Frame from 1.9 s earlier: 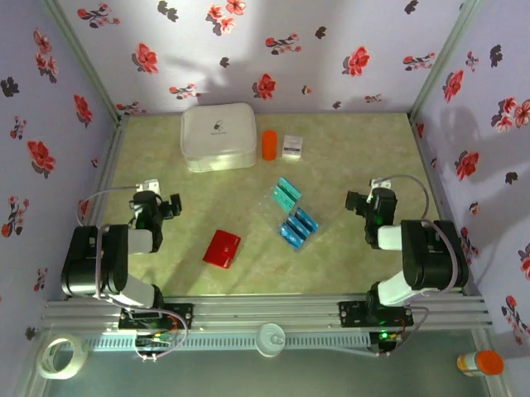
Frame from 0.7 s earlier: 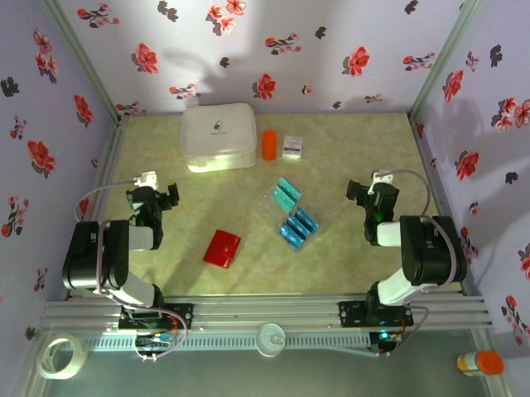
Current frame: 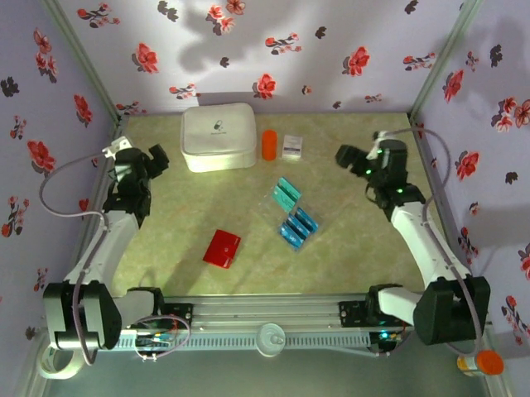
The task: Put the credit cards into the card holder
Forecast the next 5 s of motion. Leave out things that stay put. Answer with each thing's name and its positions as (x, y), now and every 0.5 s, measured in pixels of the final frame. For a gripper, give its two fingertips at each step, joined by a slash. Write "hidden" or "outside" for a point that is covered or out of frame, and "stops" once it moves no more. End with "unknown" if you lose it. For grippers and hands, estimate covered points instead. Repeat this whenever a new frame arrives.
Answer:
clear stand with teal and blue cards: (291, 213) (291, 213) (291, 213) (291, 213) (292, 209) (294, 201) (294, 196) (299, 191) stops
robot's left gripper: (126, 165)/(154, 150) (153, 186)/(180, 173) (177, 192)/(206, 184) (193, 192)/(221, 188) (203, 194)/(231, 192) (215, 191)/(242, 190) (224, 189)/(251, 188) (236, 181)/(262, 181) (232, 178)/(259, 177) (197, 188)/(225, 180) (178, 226)/(205, 215)
robot's right gripper: (343, 150)/(365, 158) (291, 235)/(313, 234) (285, 253)/(303, 253) (289, 250)/(302, 251) (297, 243)/(306, 244) (305, 230)/(314, 232) (307, 223)/(315, 225) (313, 218)/(321, 221) (308, 211)/(325, 215) (283, 216)/(302, 220) (248, 235)/(261, 240)

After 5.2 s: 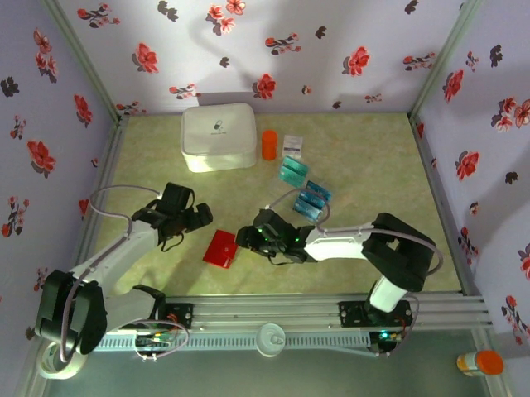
red card holder: (222, 249) (222, 249) (219, 249) (215, 247) (212, 246) (232, 219) (249, 208) (248, 199) (246, 194) (243, 195) (240, 197)
robot's left gripper: (178, 227)/(205, 215) (176, 227)/(203, 215) (175, 227)/(202, 215) (174, 227)/(201, 215) (175, 226)/(202, 214) (184, 214)/(210, 202) (215, 187)/(234, 176) (231, 181)/(246, 171) (240, 176)/(247, 171) (243, 173)/(244, 173) (234, 176)/(235, 175)
robot's right gripper: (239, 239)/(250, 243) (230, 245)/(240, 250) (225, 244)/(235, 249) (225, 245)/(235, 250) (223, 245)/(223, 246) (241, 220)/(242, 220) (265, 203)/(266, 203) (262, 196)/(262, 197) (260, 190)/(260, 190) (260, 191)/(262, 193) (256, 190)/(272, 192)

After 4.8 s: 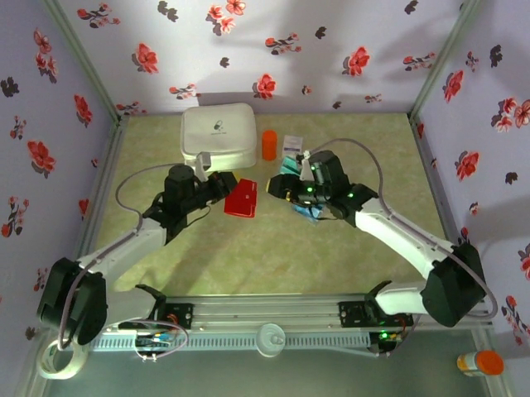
red card holder: (241, 198) (238, 195) (238, 194) (239, 192) (239, 183) (239, 169) (238, 163) (239, 163) (240, 164) (241, 166) (246, 178)
robot's left gripper: (238, 177)/(239, 177) (233, 176)/(234, 175) (232, 177)/(233, 177) (233, 177)/(234, 176) (228, 159)/(228, 157) (223, 149)/(223, 147) (223, 147)/(223, 145) (224, 147)/(224, 146) (225, 147)/(225, 146) (227, 150)/(227, 148) (219, 171)/(224, 151)
robot's right gripper: (268, 188)/(280, 193) (240, 198)/(259, 195) (244, 194)/(256, 192) (279, 200)/(292, 200) (274, 185)/(289, 192) (259, 172)/(266, 181) (256, 168)/(261, 176) (254, 168)/(257, 176) (253, 168)/(255, 175) (251, 172)/(253, 177) (255, 182)/(255, 182)

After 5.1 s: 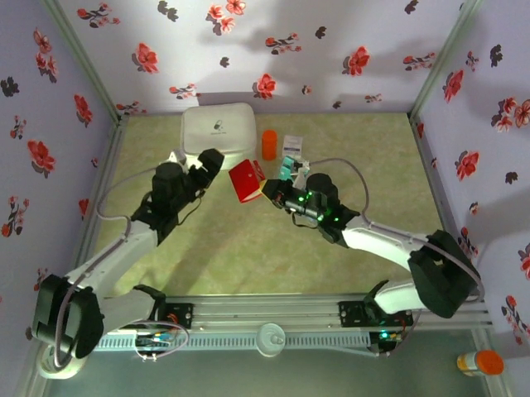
red card holder: (248, 180) (252, 204) (255, 205) (256, 209) (259, 218) (258, 225) (254, 228) (253, 229) (251, 230) stops
robot's left gripper: (211, 174)/(222, 154) (218, 177)/(245, 167) (218, 189)/(247, 182) (207, 209)/(236, 204) (207, 218)/(236, 216) (204, 225)/(233, 229) (207, 204)/(238, 202) (245, 203)/(267, 190) (252, 215)/(269, 200) (239, 226)/(257, 211) (234, 229)/(252, 219)
robot's right gripper: (260, 186)/(260, 186) (264, 207)/(264, 207) (266, 208)/(266, 208) (273, 210)/(274, 210) (274, 223)/(274, 223) (269, 232)/(269, 232) (265, 234)/(266, 234) (264, 234)/(264, 234) (264, 235)/(264, 235) (266, 238)/(267, 238) (267, 238)/(267, 238)

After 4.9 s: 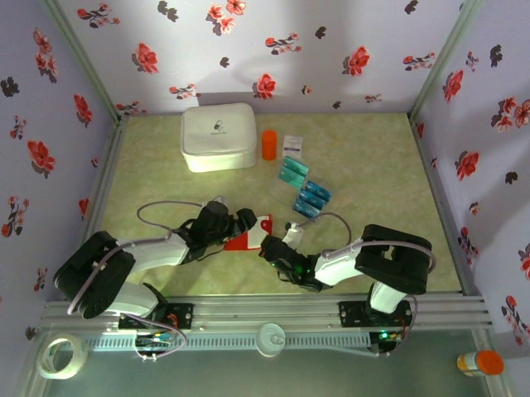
robot's left gripper: (235, 229)/(254, 217) (233, 224)/(253, 219) (232, 229)/(252, 226) stops
robot's right gripper: (267, 238)/(267, 238) (263, 237)/(270, 241) (277, 223)/(290, 230) (264, 224)/(282, 228) (281, 230)/(292, 233) (286, 225)/(288, 225) (270, 225)/(270, 225) (285, 233)/(285, 233) (283, 232)/(284, 232) (284, 235)/(284, 235) (284, 237)/(284, 237)

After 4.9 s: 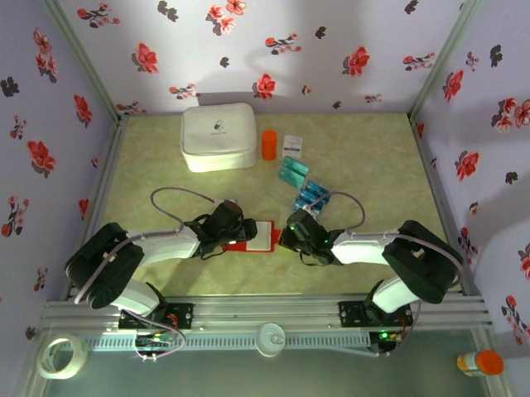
robot's right gripper: (284, 236)/(284, 236) (276, 227)/(276, 227) (268, 226)/(268, 226) (268, 227)/(268, 227) (267, 227)/(268, 227) (266, 223)/(266, 223) (265, 226)/(266, 226) (259, 225)/(259, 225) (258, 226)/(259, 226) (256, 221)/(263, 223) (254, 221)/(261, 224)

